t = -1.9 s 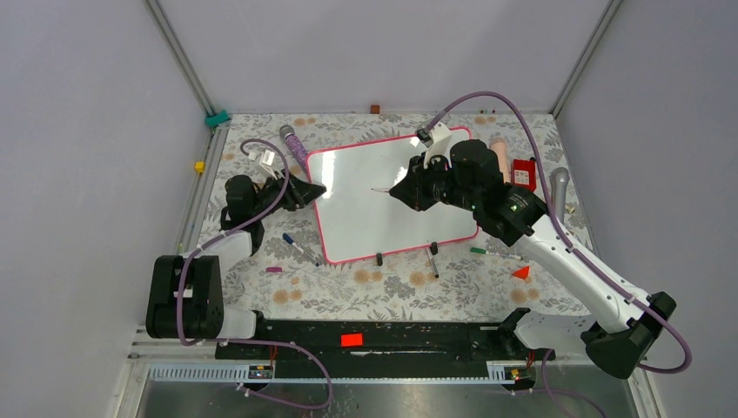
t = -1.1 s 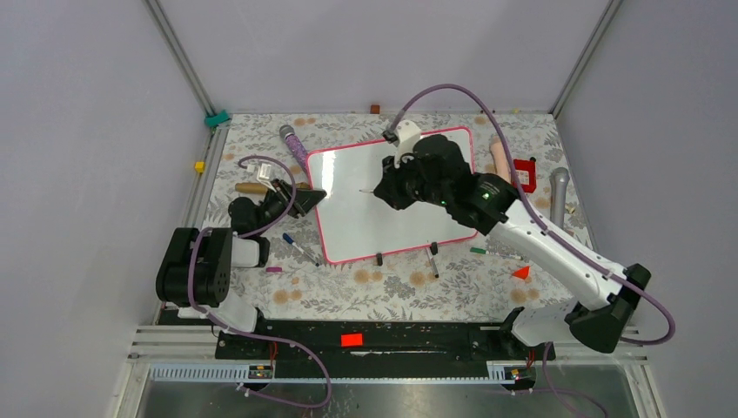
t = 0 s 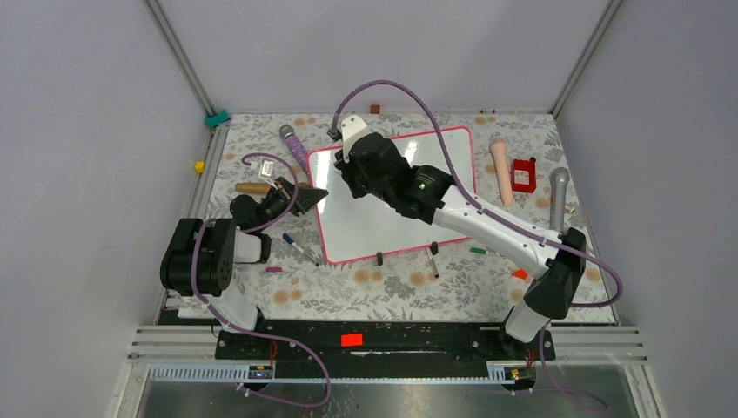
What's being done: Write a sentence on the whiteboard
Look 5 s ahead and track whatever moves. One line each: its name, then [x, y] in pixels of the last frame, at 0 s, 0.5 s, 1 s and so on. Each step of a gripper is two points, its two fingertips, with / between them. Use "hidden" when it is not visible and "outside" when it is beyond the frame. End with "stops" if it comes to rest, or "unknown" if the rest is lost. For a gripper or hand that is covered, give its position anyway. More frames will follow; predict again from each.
white marker with pink tip: [345, 169] [338, 163] [333, 168] [329, 166] [327, 166] [326, 167] [327, 168] [329, 176] [331, 177] [325, 169] [327, 170]
robot's right gripper: [345, 175]/[347, 173] [338, 165]/[340, 164] [332, 172]/[334, 171] [327, 167]/[328, 165] [328, 168]/[330, 166] [328, 169]/[330, 167] [330, 168]/[331, 167] [334, 177]/[335, 176] [337, 178]/[338, 177] [332, 166]/[334, 165] [335, 169]/[337, 168]

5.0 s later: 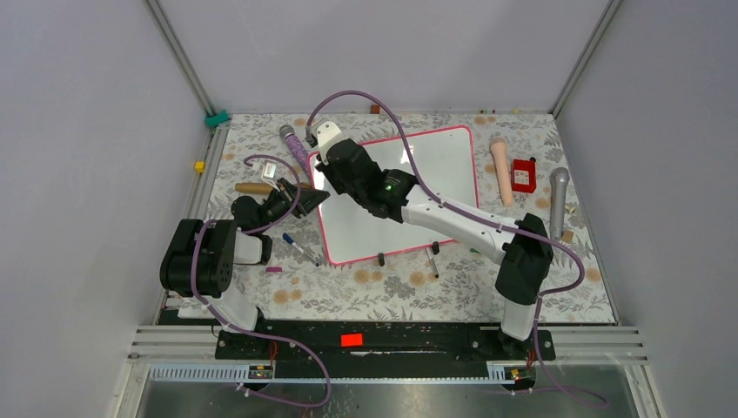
white marker with pink tip: [326, 170] [332, 177] [330, 173] [331, 166] [341, 165] [350, 164] [355, 172] [354, 170] stops
robot's right gripper: [334, 169]/[336, 167] [341, 176]/[343, 175] [340, 172]/[342, 170] [338, 161]/[339, 160] [348, 160]/[349, 158] [352, 158]/[354, 156] [355, 168]/[356, 167] stops

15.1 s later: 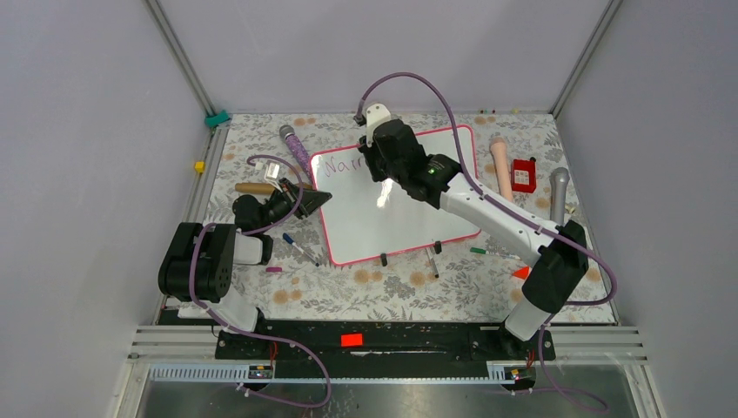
white marker with pink tip: [366, 155] [367, 157] [369, 159] [368, 156] [369, 155] [373, 156] [379, 158] [393, 157] [391, 163] [385, 163] [383, 159]
robot's right gripper: [369, 161]/[371, 160] [371, 163]/[373, 162] [374, 167]/[375, 166] [372, 163]/[373, 163] [373, 159]/[374, 158] [377, 163]/[378, 162] [382, 164]/[384, 163] [391, 155]/[393, 154] [390, 161]/[392, 161] [384, 165]/[386, 164] [382, 160]/[384, 159]

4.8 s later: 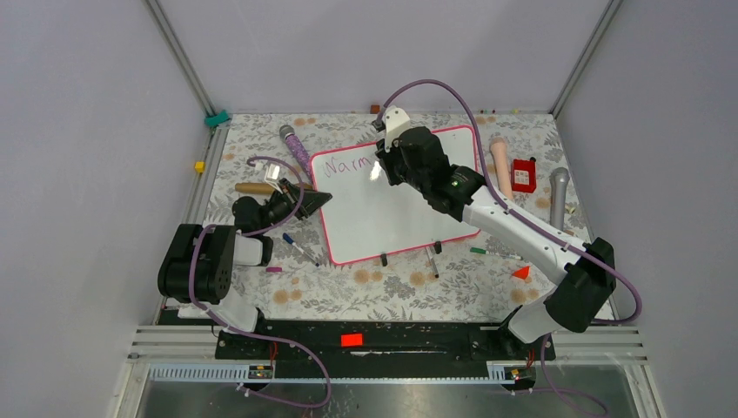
white marker with pink tip: [383, 159] [384, 159] [399, 155] [411, 150] [412, 153] [411, 156] [407, 162] [402, 168] [396, 168] [392, 162] [388, 157]
robot's left gripper: [329, 193]/[330, 193] [335, 192]/[337, 193] [337, 191]/[338, 192] [319, 190]/[336, 197] [318, 177]/[338, 187] [318, 196]/[335, 206] [333, 202]/[339, 209] stops
robot's right gripper: [382, 161]/[384, 160] [385, 158]/[387, 157] [398, 152]/[399, 150] [410, 149]/[412, 148] [413, 152]/[415, 151] [412, 156]/[414, 155] [410, 161]/[412, 160] [402, 166]/[404, 165] [395, 168]/[397, 167] [391, 160]/[393, 159] [389, 161]/[391, 160]

